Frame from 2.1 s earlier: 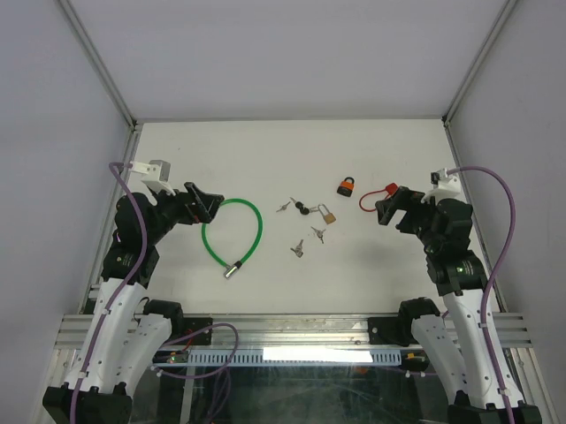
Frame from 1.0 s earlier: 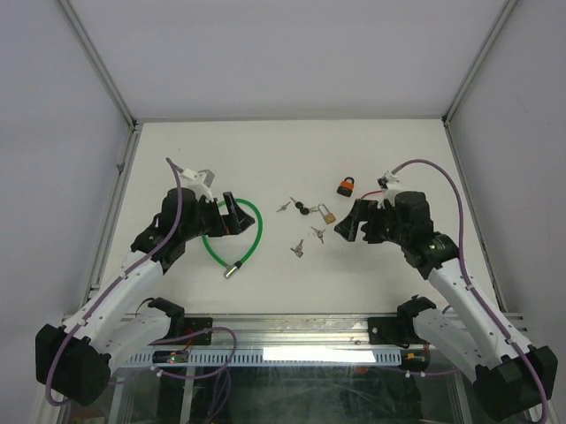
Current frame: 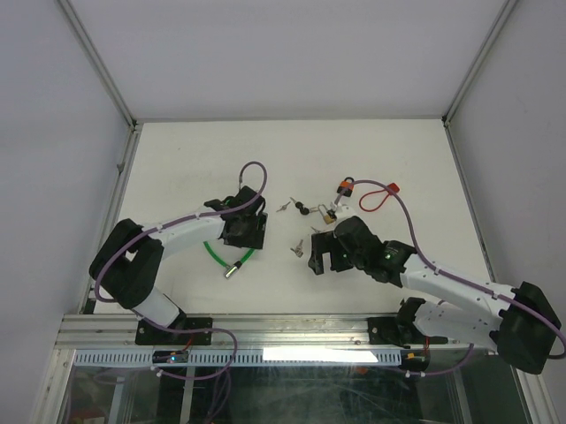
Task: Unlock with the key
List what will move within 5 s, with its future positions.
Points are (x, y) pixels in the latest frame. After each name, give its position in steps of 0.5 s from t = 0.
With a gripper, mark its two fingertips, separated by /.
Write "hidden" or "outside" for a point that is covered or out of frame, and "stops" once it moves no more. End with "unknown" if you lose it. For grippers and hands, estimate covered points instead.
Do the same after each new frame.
robot's left gripper: (241, 245)/(259, 247) (249, 248)/(253, 248) (262, 237)/(265, 236) (259, 227)/(270, 221) (242, 222)/(263, 211) (237, 226)/(259, 218) (245, 226)/(266, 219) (246, 226)/(267, 219) (254, 226)/(274, 219) (259, 224)/(273, 219) (274, 223)/(281, 222)
robot's right gripper: (310, 263)/(336, 257) (312, 264)/(338, 257) (304, 261)/(329, 252) (294, 256)/(317, 249) (293, 254)/(308, 250) (296, 251)/(303, 249) (294, 251)/(307, 248) (298, 247)/(302, 246) (302, 248)/(302, 248) (302, 241)/(302, 241) (295, 236)/(295, 236)

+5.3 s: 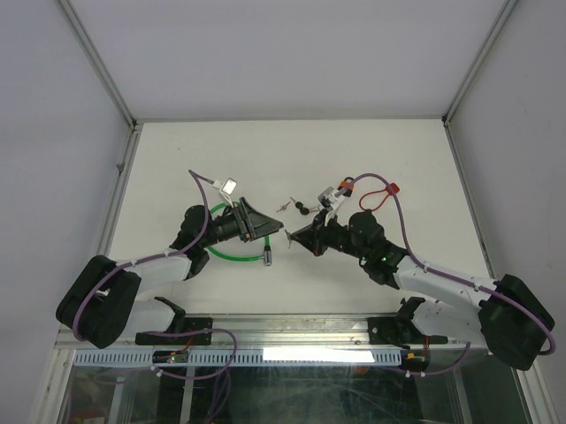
silver keys on a ring: (289, 238) (290, 240) (289, 244) (294, 253) (301, 257) stops
robot's left gripper: (277, 227)/(282, 223) (276, 231)/(283, 224) (259, 230)/(273, 222) (252, 231)/(269, 224) (251, 231)/(269, 225) (248, 232)/(267, 226) (246, 230)/(265, 224) (245, 230)/(265, 225) (245, 231)/(265, 225) (246, 231)/(265, 225) (253, 228)/(269, 222)
robot's right gripper: (291, 236)/(291, 236) (289, 233)/(289, 233) (287, 239)/(287, 239) (294, 252)/(294, 252) (302, 256)/(311, 253) (298, 258)/(312, 254) (298, 256)/(309, 254) (301, 257)/(307, 255) (301, 256)/(308, 254) (302, 255)/(305, 254) (297, 254)/(299, 253)

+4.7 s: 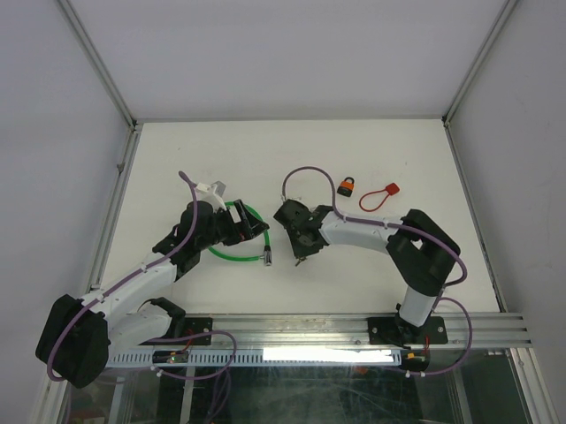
silver keys on a ring: (301, 258) (298, 258) (298, 258) (298, 258) (298, 258) (299, 258) (299, 258) (298, 258) (296, 257) (296, 257) (290, 250)
robot's left gripper: (249, 231)/(267, 225) (257, 226)/(272, 220) (255, 228)/(271, 221) (246, 230)/(263, 221) (244, 232)/(262, 223) (246, 232)/(263, 224) (249, 232)/(266, 224) (249, 231)/(266, 223) (249, 231)/(266, 223) (252, 229)/(268, 222) (260, 225)/(272, 221)
robot's right gripper: (301, 255)/(304, 254) (294, 249)/(294, 249) (289, 251)/(295, 248) (294, 256)/(302, 252) (293, 256)/(299, 254) (296, 256)/(299, 255) (293, 254)/(297, 253) (291, 259)/(301, 253) (295, 253)/(295, 253) (295, 253)/(295, 253) (290, 243)/(290, 243)

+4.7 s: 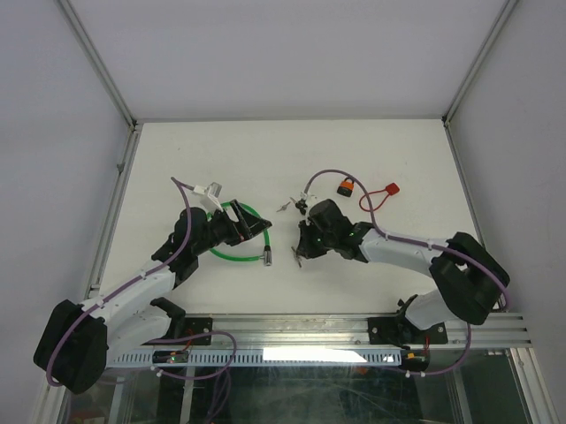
silver keys on a ring: (296, 256) (285, 244) (280, 240) (277, 237) (275, 232) (274, 230) (276, 225) (276, 227) (277, 228) (291, 232) (302, 234)
robot's left gripper: (256, 228)/(270, 222) (268, 223)/(275, 222) (271, 220)/(276, 220) (275, 221)/(277, 222) (276, 221)/(276, 221) (272, 212)/(272, 212) (275, 210)/(275, 210) (276, 210)/(276, 210) (275, 210)/(276, 211) (268, 210)/(281, 210) (259, 233)/(278, 230)
robot's right gripper: (297, 252)/(297, 252) (286, 240)/(286, 240) (281, 234)/(281, 234) (279, 233)/(279, 233) (277, 233)/(278, 232) (284, 229)/(288, 223) (278, 227)/(280, 223) (277, 225)/(277, 223) (278, 224)/(278, 224) (293, 227)/(293, 227) (304, 232)/(304, 232)

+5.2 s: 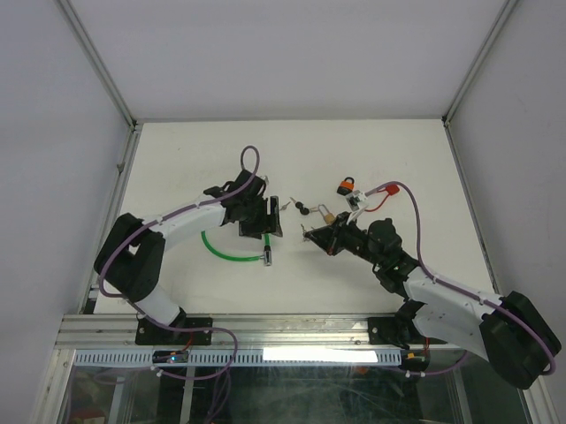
green cable lock: (238, 233) (238, 233) (238, 233) (239, 233) (241, 233) (245, 225) stops
silver keys on a ring: (305, 234) (307, 234) (308, 235) (307, 238) (306, 240) (299, 246) (294, 252) (291, 252) stops
robot's left gripper: (261, 237)/(281, 235) (264, 244)/(279, 245) (262, 249)/(276, 251) (268, 252)/(273, 252) (271, 249)/(276, 248) (275, 231)/(280, 228) (277, 225)/(281, 222) stops
robot's right gripper: (306, 233)/(306, 233) (308, 234)/(308, 234) (309, 234)/(309, 234) (309, 235)/(309, 235) (307, 238)/(307, 238) (299, 246)/(299, 246) (293, 252)/(293, 252) (291, 250)/(291, 250) stops

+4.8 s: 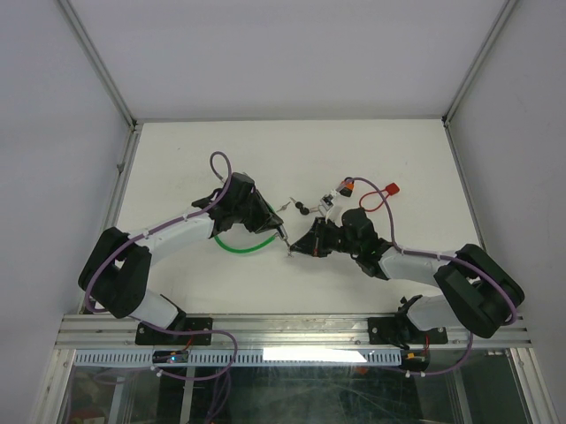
robot's left gripper: (278, 225)/(281, 222) (278, 225)/(281, 222) (277, 224)/(281, 221) (277, 224)/(281, 221) (279, 224)/(282, 221) (281, 226)/(284, 222) (281, 224)/(284, 221) (275, 216)/(277, 214) stops
robot's right gripper: (291, 247)/(291, 247) (291, 247)/(291, 247) (291, 246)/(291, 246) (293, 245)/(293, 245) (292, 243)/(292, 243) (291, 241)/(291, 241) (293, 238)/(293, 238) (285, 234)/(285, 234) (280, 235)/(280, 235) (288, 230)/(292, 232) (288, 240)/(296, 228)

